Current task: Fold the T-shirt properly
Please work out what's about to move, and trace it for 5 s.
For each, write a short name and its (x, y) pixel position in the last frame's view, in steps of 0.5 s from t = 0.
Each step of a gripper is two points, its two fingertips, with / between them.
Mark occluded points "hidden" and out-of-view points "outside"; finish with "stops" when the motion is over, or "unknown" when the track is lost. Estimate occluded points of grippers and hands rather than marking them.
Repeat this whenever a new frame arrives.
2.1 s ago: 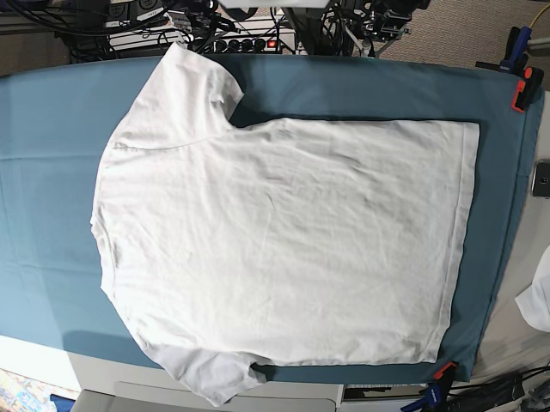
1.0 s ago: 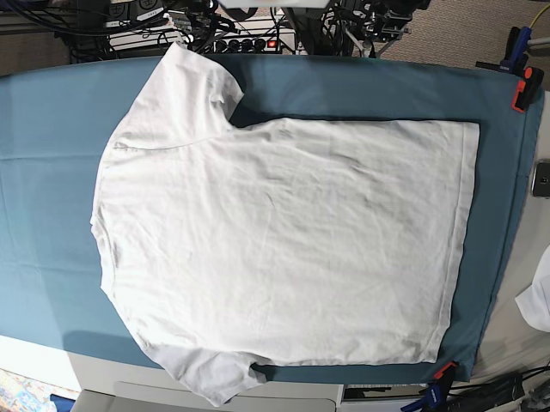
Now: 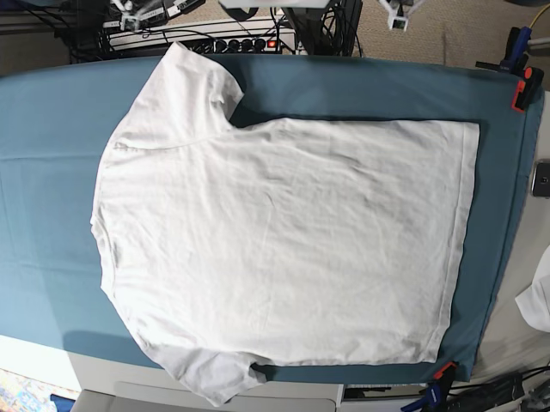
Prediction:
robot's left gripper: (388, 3)/(386, 2) (423, 31)/(420, 30) (404, 39)/(401, 37) (406, 43)/(403, 41) (406, 44)/(403, 42) (406, 48)/(404, 46) (408, 47)/(405, 46) (442, 80)/(426, 72) (498, 127)/(483, 126) (498, 127)/(486, 129) (495, 135)/(483, 136)
robot's right gripper: (142, 3)/(142, 3) (79, 45)/(79, 45) (37, 116)/(36, 116) (110, 103)/(110, 103) (103, 98)/(103, 97) (142, 94)/(131, 87) (178, 98)/(168, 91) (176, 89)/(175, 88) stops

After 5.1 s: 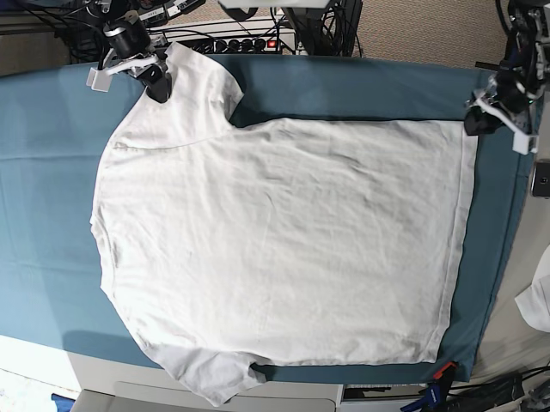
white T-shirt: (272, 235) (272, 235) (272, 234) (268, 213) (265, 191) (261, 180) (258, 174) (258, 177) (258, 193) (259, 209) (259, 210)
robot's left gripper: (487, 135)/(475, 136) (468, 138)/(466, 138) (468, 137)/(466, 137) (465, 118)/(463, 118) (468, 92)/(466, 91) (462, 75)/(459, 74) (458, 66)/(456, 65) (456, 81)/(453, 81) (455, 117)/(453, 116) (462, 132)/(459, 132) (469, 134)/(467, 134)
robot's right gripper: (176, 89)/(175, 89) (175, 89)/(175, 89) (176, 84)/(175, 83) (165, 64)/(164, 64) (150, 30)/(150, 30) (149, 7)/(148, 7) outside (152, 36)/(151, 36) (132, 110)/(131, 110) (132, 145)/(132, 144) (139, 165)/(138, 165)

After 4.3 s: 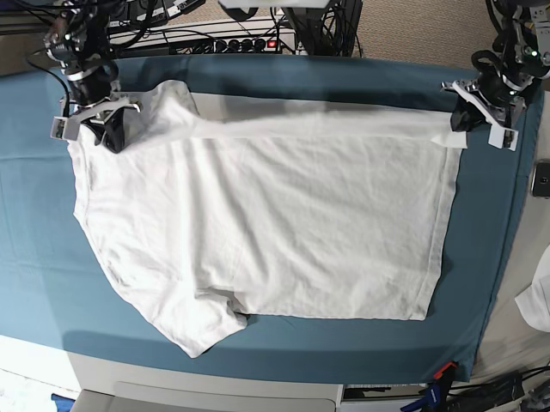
robot's left gripper: (461, 133)/(459, 132) (464, 134)/(462, 133) (472, 134)/(469, 134) (481, 139)/(467, 138) (484, 139)/(470, 138) (484, 139)/(470, 138) (484, 139)/(470, 138) (480, 137)/(467, 136) (472, 129)/(456, 130) (467, 134)/(455, 137) (463, 136)/(461, 137)
robot's right gripper: (125, 144)/(124, 144) (140, 162)/(139, 162) (135, 164)/(134, 164) (135, 165)/(123, 162) (75, 154)/(65, 147) (78, 111)/(68, 101) (103, 115)/(92, 105) (99, 109)/(97, 107) stops

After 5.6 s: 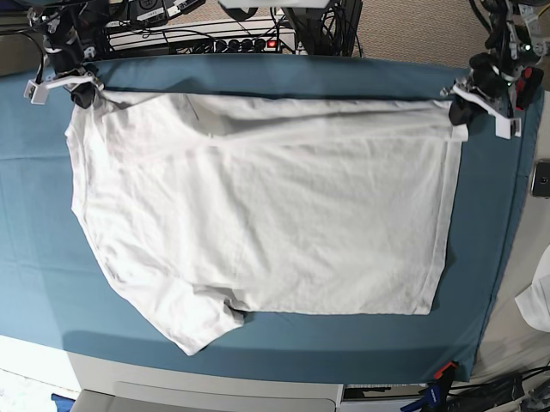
white T-shirt: (259, 207) (258, 191) stops
robot's left gripper: (462, 125)/(459, 125) (467, 108)/(464, 108) (465, 102)/(463, 102) (474, 102)/(457, 102) (496, 109)/(477, 109) (497, 115)/(478, 115) (498, 122)/(479, 123) (498, 123)/(479, 123) (498, 123)/(479, 123) (499, 133)/(480, 133) (496, 141)/(476, 140)
robot's right gripper: (96, 101)/(93, 99) (84, 87)/(82, 86) (78, 89)/(75, 88) (69, 90)/(56, 85) (40, 118)/(29, 111) (39, 134)/(27, 128) stops

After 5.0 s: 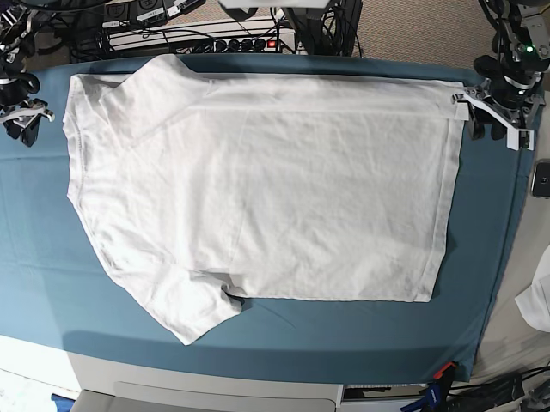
robot's left gripper: (496, 141)/(476, 140) (496, 161)/(477, 161) (502, 178)/(482, 179) (505, 200)/(486, 202) (462, 222)/(444, 222) (469, 263)/(455, 269) (458, 275)/(446, 284) (438, 279)/(426, 287) (428, 279)/(427, 280) stops
robot's right gripper: (39, 136)/(26, 131) (33, 157)/(20, 151) (33, 181)/(20, 175) (74, 221)/(58, 218) (88, 221)/(72, 219) (102, 217)/(85, 214) (102, 216)/(85, 213) (122, 220)/(105, 218) (122, 234)/(104, 231) (110, 274)/(92, 264) (122, 261)/(105, 251)

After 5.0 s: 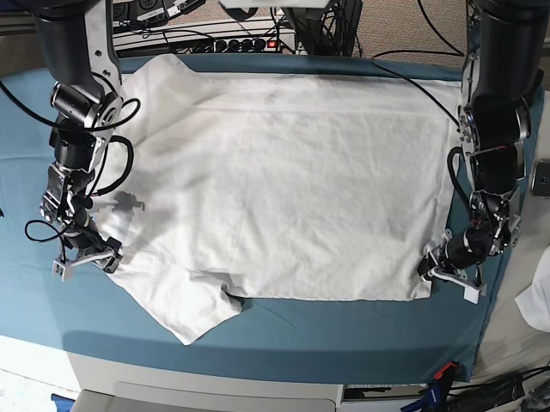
white T-shirt: (258, 189) (258, 189) (258, 189) (258, 189) (258, 189) (259, 187) (257, 177) (256, 168) (254, 158) (254, 145) (254, 142)
robot's left gripper: (427, 279)/(426, 280) (427, 279)/(426, 280) (425, 276)/(424, 276) (425, 276)/(425, 276) (422, 278)/(421, 278) (436, 280)/(435, 280) (435, 252)/(435, 253) (446, 238)/(445, 239) (444, 215)/(444, 215) (450, 193)/(449, 193) (455, 185)/(454, 185)
robot's right gripper: (122, 261)/(105, 251) (119, 264)/(102, 254) (124, 259)/(110, 254) (125, 257)/(123, 257) (121, 249)/(119, 249) (118, 240)/(115, 241) (117, 219)/(114, 220) (89, 213)/(87, 213) (88, 192)/(86, 193) (78, 173)/(76, 174) (79, 166)/(77, 166)

